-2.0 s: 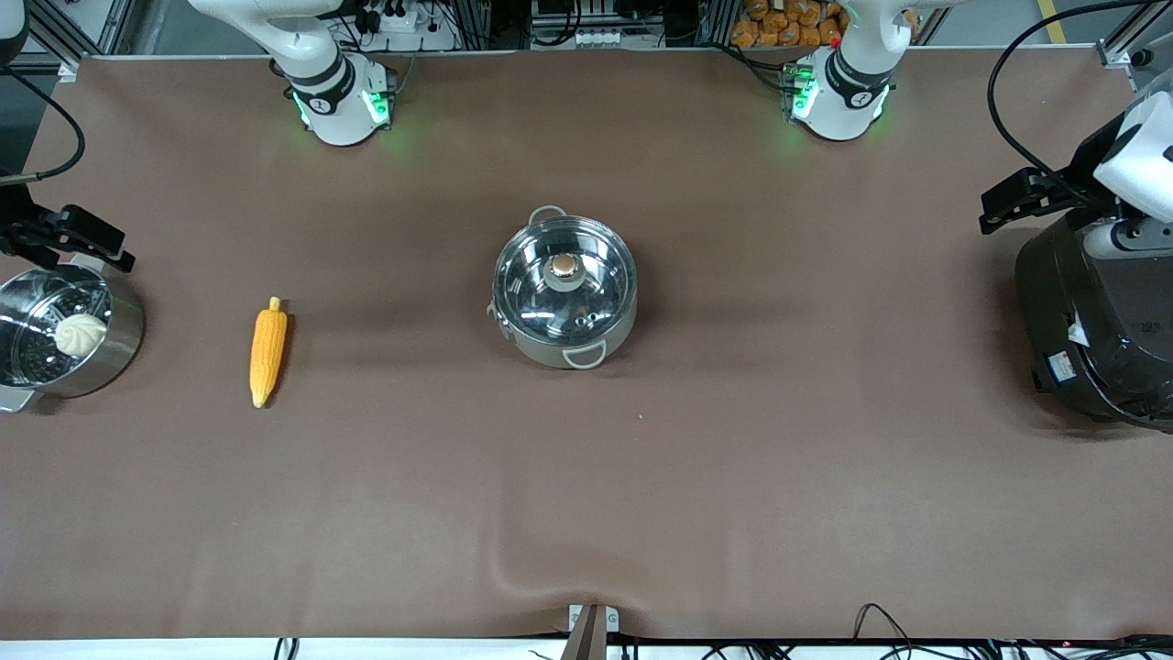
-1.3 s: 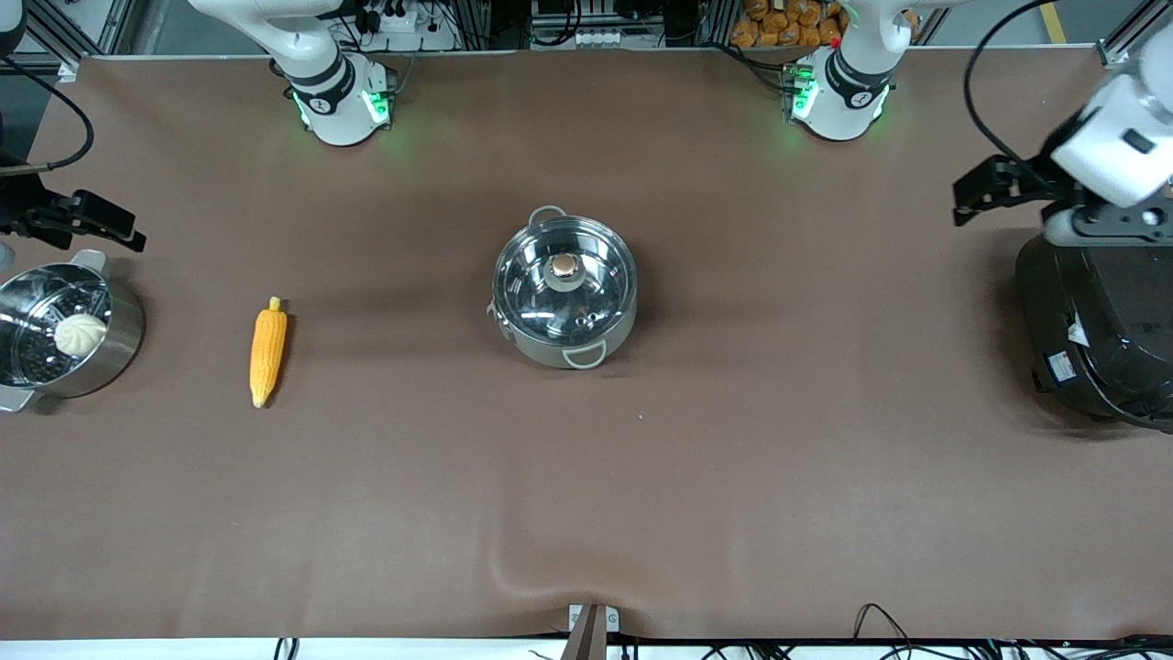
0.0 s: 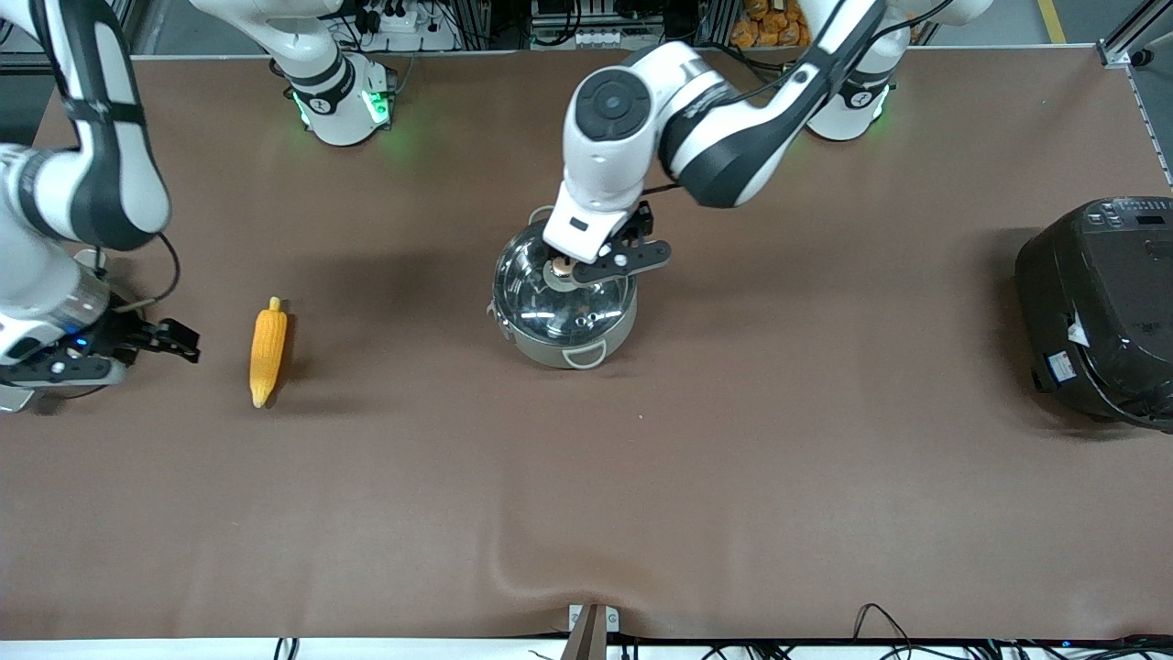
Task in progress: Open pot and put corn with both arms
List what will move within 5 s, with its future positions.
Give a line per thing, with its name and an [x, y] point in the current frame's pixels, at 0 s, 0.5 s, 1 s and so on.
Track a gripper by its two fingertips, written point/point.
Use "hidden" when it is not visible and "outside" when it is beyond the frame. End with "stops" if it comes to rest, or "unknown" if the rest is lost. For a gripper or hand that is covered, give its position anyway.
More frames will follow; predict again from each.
yellow corn cob: [268, 354] [268, 354] [268, 354] [268, 354] [268, 354] [269, 354] [268, 354] [242, 361] [254, 359] [349, 325] [468, 294]
glass pot lid with knob: [565, 279] [565, 279] [565, 279] [565, 279] [565, 279] [565, 279] [565, 279] [574, 284] [669, 305] [833, 333] [898, 339]
robot's left gripper: [566, 258]/[621, 243] [551, 267]/[598, 253] [546, 267]/[591, 253] [546, 273]/[589, 260] [547, 272]/[586, 260] [548, 272]/[584, 262] [549, 272]/[576, 264] [550, 273]/[577, 264] [653, 291]/[683, 276] [847, 335]/[878, 323] [902, 342]/[930, 332]
robot's right gripper: [133, 359]/[192, 358] [178, 369]/[233, 366] [231, 369]/[281, 363] [233, 368]/[282, 359] [232, 364]/[279, 354] [245, 361]/[286, 354] [260, 361]/[281, 356] [245, 367]/[264, 363] [246, 373]/[266, 370] [336, 333]/[359, 333] [469, 294]/[490, 295]

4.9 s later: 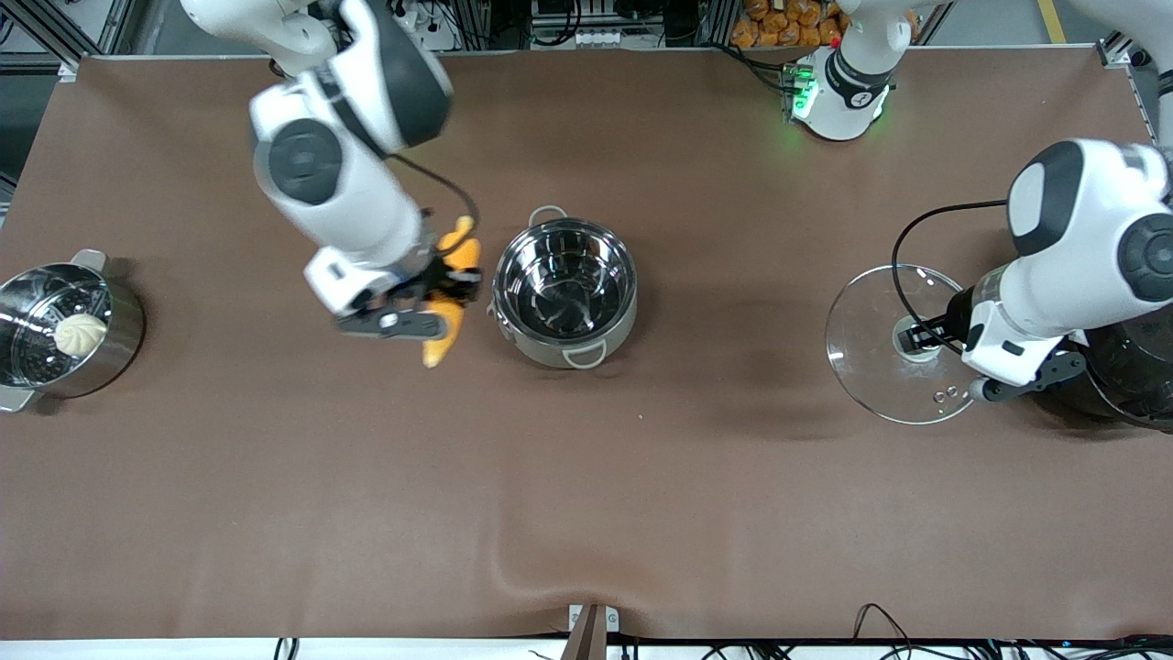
yellow corn cob: [449, 293] [521, 294] [563, 296] [567, 296] stops
glass pot lid with knob: [905, 343] [876, 329] [855, 320] stops
robot's left gripper: [905, 344]/[934, 333] [875, 327]/[899, 318] [852, 317]/[875, 309] [850, 322]/[875, 313] [899, 333]/[950, 315] [976, 312]/[1038, 292] [1018, 274]/[1088, 254] [1018, 229]/[1093, 215] [1005, 237]/[1079, 226] [1007, 247]/[1084, 241] [988, 238]/[1065, 235]
robot's right gripper: [437, 301]/[459, 302] [536, 285]/[557, 286] [551, 285]/[571, 286] [556, 290]/[575, 290] [550, 293]/[588, 295] [543, 291]/[597, 295] [361, 283]/[424, 295] [101, 269]/[170, 272] [35, 249]/[111, 252] [21, 242]/[99, 245] [44, 234]/[119, 235]

